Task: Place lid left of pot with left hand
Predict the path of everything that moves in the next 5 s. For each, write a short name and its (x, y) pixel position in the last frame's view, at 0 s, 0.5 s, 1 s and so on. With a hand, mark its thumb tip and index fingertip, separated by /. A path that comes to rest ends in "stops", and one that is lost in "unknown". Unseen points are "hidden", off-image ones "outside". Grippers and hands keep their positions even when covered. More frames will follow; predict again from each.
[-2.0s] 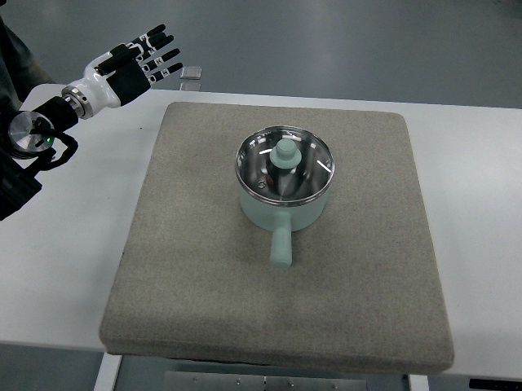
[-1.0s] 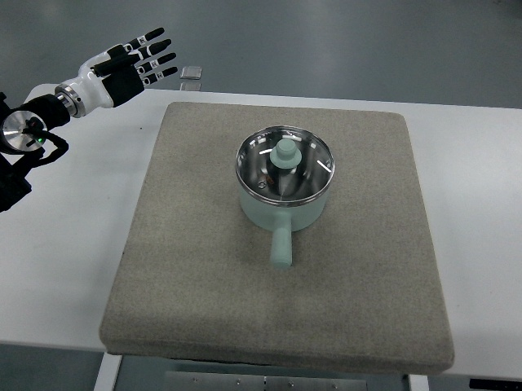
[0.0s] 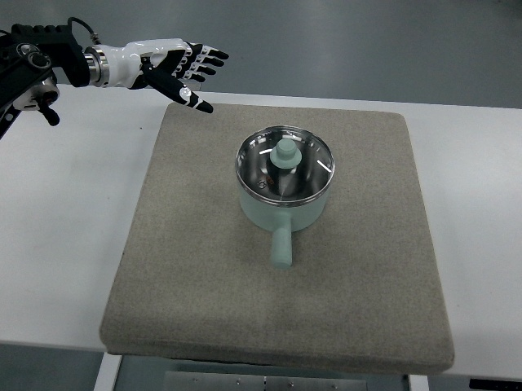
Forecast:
black and white five-fingered robot hand: (212, 111)/(228, 56) (230, 136)/(270, 79) (244, 152)/(294, 105) (257, 167)/(318, 130) (261, 164)/(314, 135) (265, 161)/(311, 140) (269, 159)/(308, 144) (273, 160)/(305, 148) (275, 159)/(304, 149) (277, 157)/(302, 149) (278, 155)/(300, 148)

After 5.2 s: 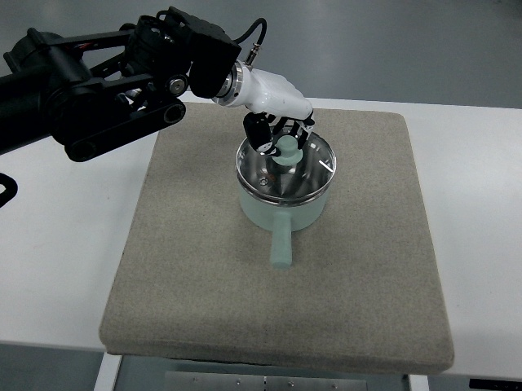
glass lid with mint green knob: (286, 161) (263, 143) (230, 124) (214, 134) (198, 143) (192, 151) stops
black and white five-fingered robot hand: (279, 154)/(299, 148) (255, 136)/(275, 129) (223, 117)/(242, 108) (207, 128)/(223, 118) (191, 140)/(205, 129) (187, 147)/(205, 125) (197, 137)/(216, 91) (210, 111)/(210, 60) (200, 88)/(197, 52) (189, 65)/(184, 43) (183, 51)/(175, 38)

